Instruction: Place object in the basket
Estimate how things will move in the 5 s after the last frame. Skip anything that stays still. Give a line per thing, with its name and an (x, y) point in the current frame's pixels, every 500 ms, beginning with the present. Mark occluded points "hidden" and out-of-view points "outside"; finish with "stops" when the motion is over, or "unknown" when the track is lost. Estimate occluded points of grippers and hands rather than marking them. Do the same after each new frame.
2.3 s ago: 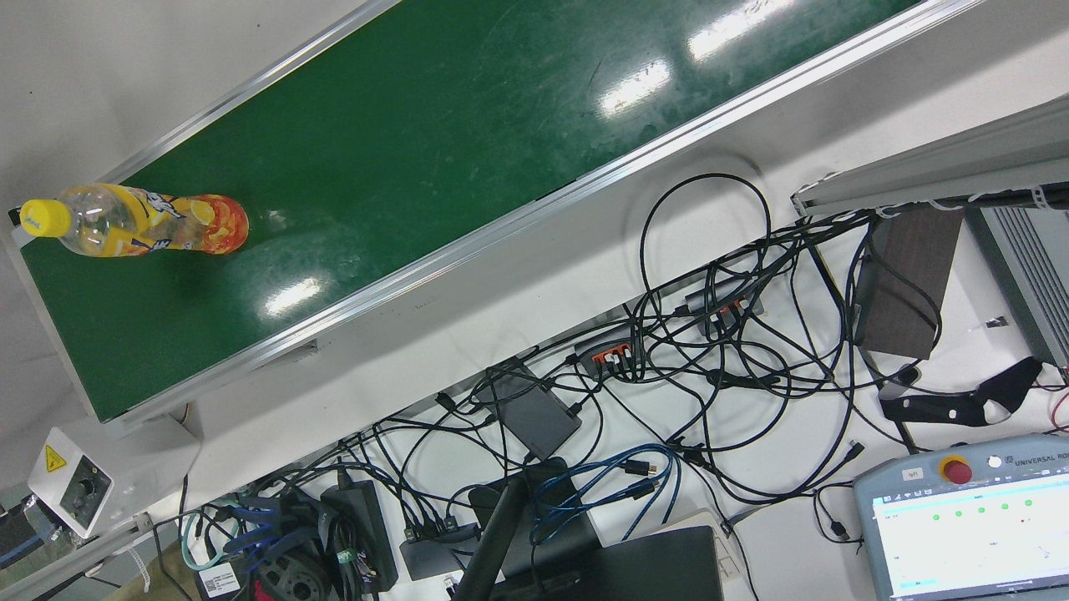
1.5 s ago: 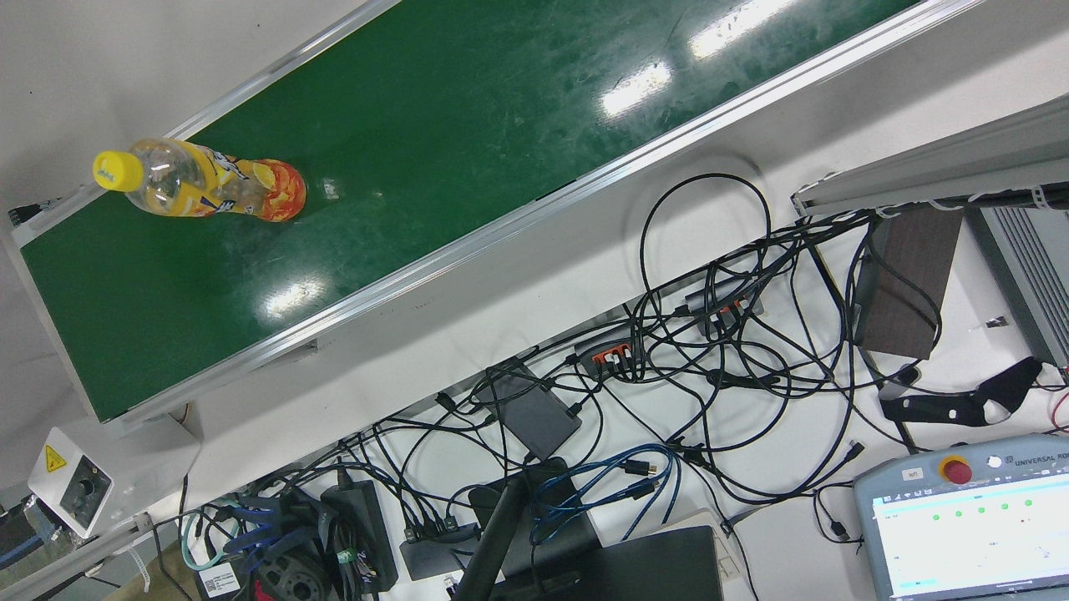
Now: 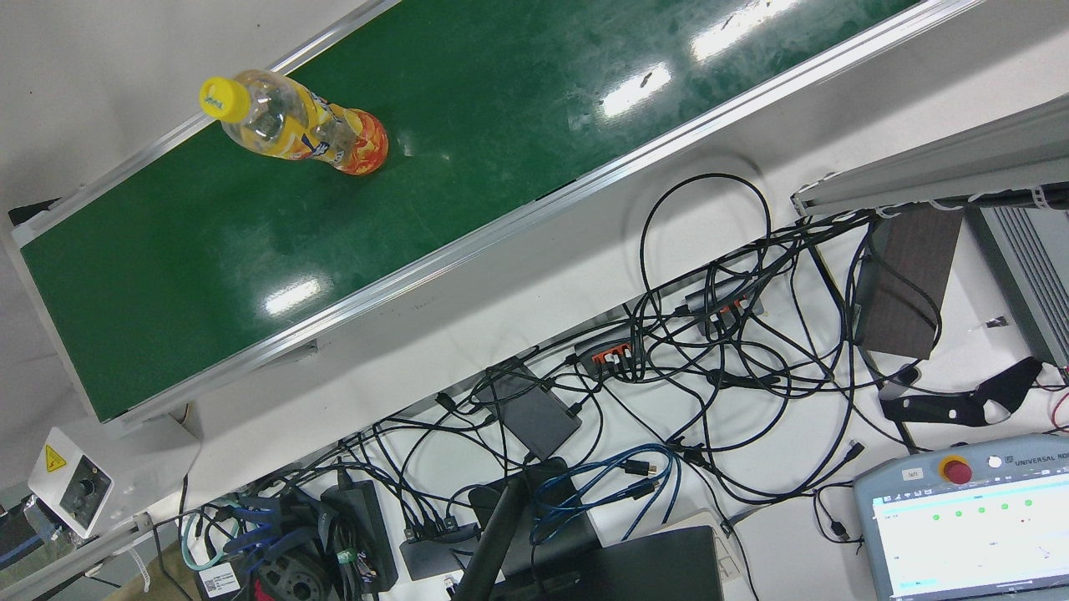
plastic drink bottle with yellow cap and label: (299, 124) (355, 92) (411, 60) (463, 37) (512, 21) (560, 5) (600, 0) hidden hidden hidden hidden

